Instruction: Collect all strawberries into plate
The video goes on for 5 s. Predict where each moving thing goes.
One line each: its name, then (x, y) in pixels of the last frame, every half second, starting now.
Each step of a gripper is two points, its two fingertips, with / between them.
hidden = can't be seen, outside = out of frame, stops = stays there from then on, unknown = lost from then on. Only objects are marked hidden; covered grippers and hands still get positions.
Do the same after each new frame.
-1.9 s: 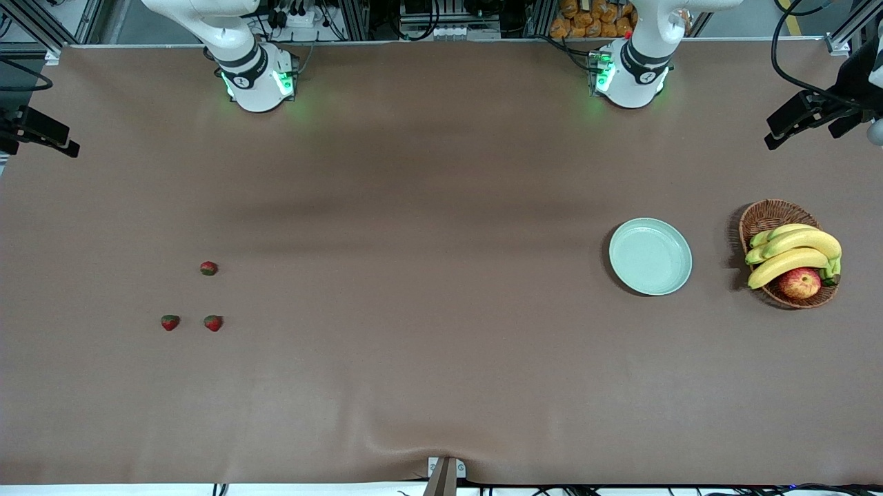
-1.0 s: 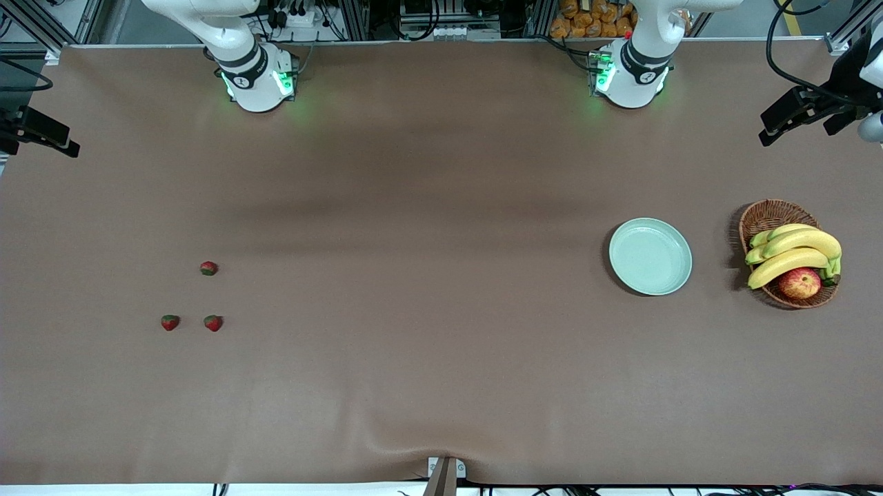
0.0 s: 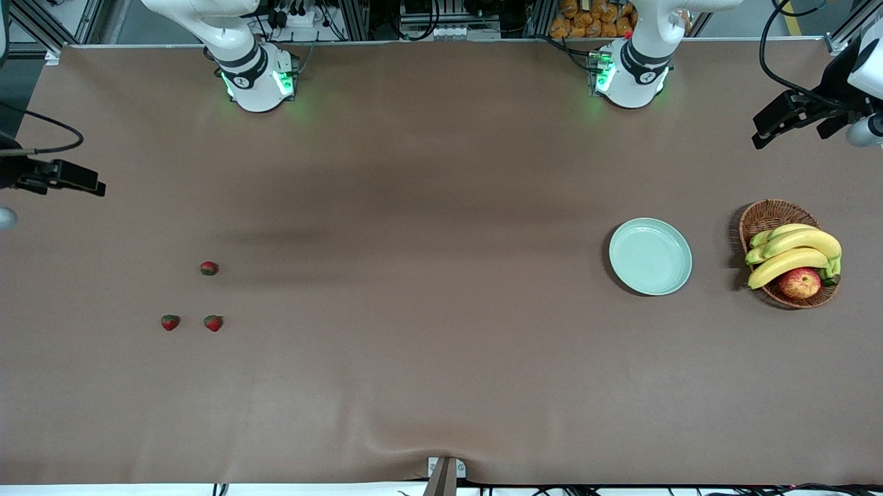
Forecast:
red strawberry: (212, 324) (212, 324) (212, 324) (212, 324) (212, 324) (212, 324) (212, 324) (212, 324) (212, 324) (207, 334) (226, 337)
robot's right gripper: (50, 189)/(103, 191) (68, 232)/(119, 233) (113, 269)/(159, 269) (157, 295)/(199, 293) (180, 324)/(220, 321) (191, 320)/(228, 319) (191, 321)/(227, 320) (195, 320)/(224, 320) (205, 320)/(217, 320) (201, 329)/(214, 329) (215, 336)/(230, 332)

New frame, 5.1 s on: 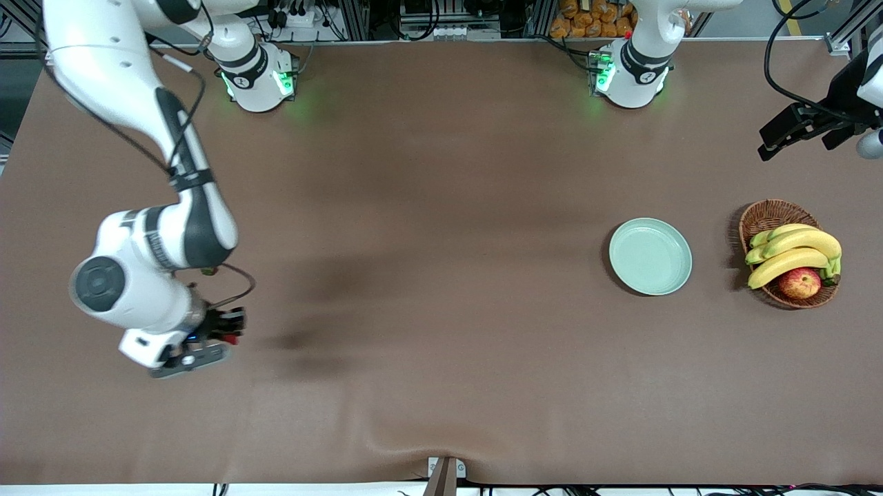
red strawberry: (229, 338) (355, 325) (447, 292) (487, 260) hidden (490, 255) (490, 255) (490, 255) (490, 255) hidden hidden
robot's left gripper: (764, 157)/(823, 145) (763, 157)/(822, 146) (761, 164)/(819, 153) (757, 171)/(815, 160) (748, 186)/(805, 176) (709, 216)/(763, 208) (626, 257)/(672, 244) (551, 270)/(591, 251) (510, 276)/(543, 252) (493, 273)/(514, 242) (481, 267)/(497, 236)
robot's right gripper: (225, 336)/(240, 331) (343, 328)/(356, 319) (449, 295)/(459, 286) (483, 260)/(492, 252) (470, 270)/(497, 250) (385, 291)/(422, 274) (253, 288)/(291, 287) (191, 272)/(227, 278) (167, 266)/(202, 272) (184, 261)/(217, 266) (189, 261)/(222, 264)

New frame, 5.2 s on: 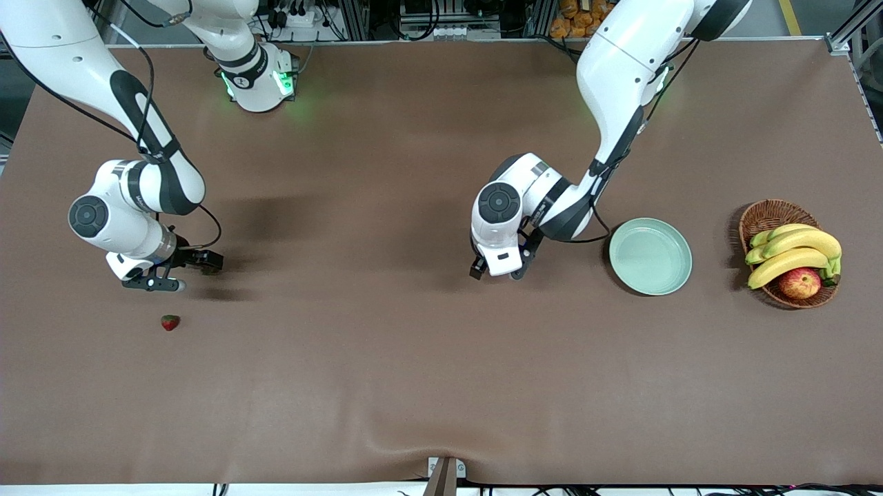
red strawberry: (208, 269) (208, 269) (208, 269) (194, 274) (182, 288) (236, 305) (343, 318) (417, 299) (489, 281) (501, 291) (512, 301)
robot's left gripper: (480, 269)/(496, 239) (483, 266)/(496, 240) (487, 259)/(493, 248) (512, 280)/(518, 269) (592, 281)/(601, 270) (646, 278)/(658, 270) (662, 280)/(674, 274) (653, 283)/(678, 270) (644, 285)/(681, 269) (623, 283)/(663, 267) (570, 281)/(607, 262)
robot's right gripper: (185, 263)/(218, 265) (187, 265)/(220, 266) (198, 266)/(214, 267) (193, 273)/(205, 274) (158, 286)/(172, 284) (226, 304)/(241, 298) (334, 322)/(347, 314) (435, 314)/(444, 305) (485, 288)/(492, 279) (489, 293)/(498, 281) (479, 306)/(501, 278)

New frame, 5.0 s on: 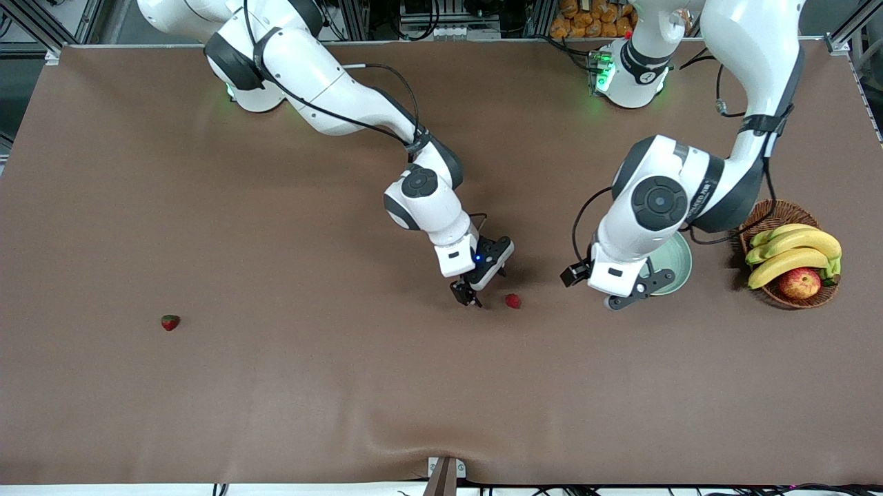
red strawberry: (170, 322) (170, 322) (170, 322) hidden hidden hidden hidden (170, 322) (170, 322) (168, 328) (197, 335)
robot's left gripper: (572, 281)/(609, 262) (538, 277)/(571, 256) (505, 294)/(537, 272) (492, 312)/(525, 297) (497, 310)/(520, 301) (511, 314)/(525, 310) (523, 325)/(535, 320) (577, 319)/(591, 315) (640, 296)/(654, 294) (661, 274)/(675, 274) (661, 270)/(681, 270)
robot's right gripper: (479, 305)/(502, 277) (414, 348)/(445, 322) (282, 380)/(322, 364) (166, 364)/(208, 360) (141, 322)/(178, 328) (147, 311)/(180, 319) (155, 310)/(189, 318) (154, 316)/(187, 320) (160, 318)/(184, 321) (164, 323)/(176, 324) (168, 339)/(181, 337)

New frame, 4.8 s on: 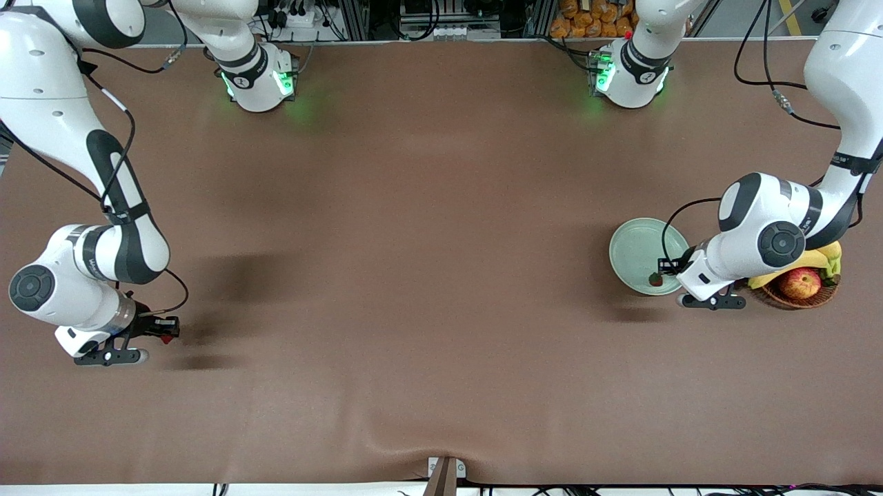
red strawberry: (166, 336) (255, 333) (302, 332) hidden hidden hidden (415, 292) (415, 292) (415, 292) hidden hidden
robot's left gripper: (663, 270)/(678, 270) (661, 274)/(697, 274) (650, 283)/(690, 280) (629, 286)/(672, 282) (602, 288)/(645, 280) (573, 285)/(615, 275) (563, 284)/(604, 272) (496, 298)/(531, 278) (427, 300)/(453, 274) (409, 303)/(426, 275) (410, 304)/(421, 277)
robot's right gripper: (163, 333)/(175, 332) (222, 345)/(236, 340) (347, 312)/(358, 303) (425, 280)/(434, 271) (418, 283)/(428, 274) (393, 305)/(422, 280) (308, 305)/(348, 282) (169, 276)/(219, 265) (83, 225)/(134, 224) (57, 179)/(109, 179) (48, 175)/(101, 175)

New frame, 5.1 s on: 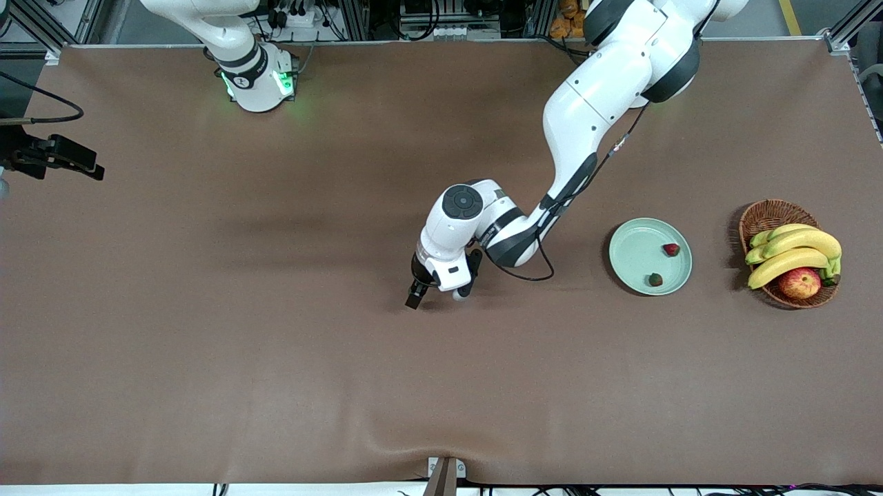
robot's left gripper: (410, 304)/(421, 277) (409, 302)/(418, 278) (415, 303)/(419, 292) (426, 323)/(430, 312) (452, 325)/(457, 313) (493, 314)/(502, 302) (538, 309)/(548, 298) (582, 309)/(595, 300) (632, 292)/(647, 286) (640, 273)/(654, 270) (637, 264)/(650, 262)
robot's right gripper: (48, 174)/(101, 175) (34, 166)/(89, 167) stops

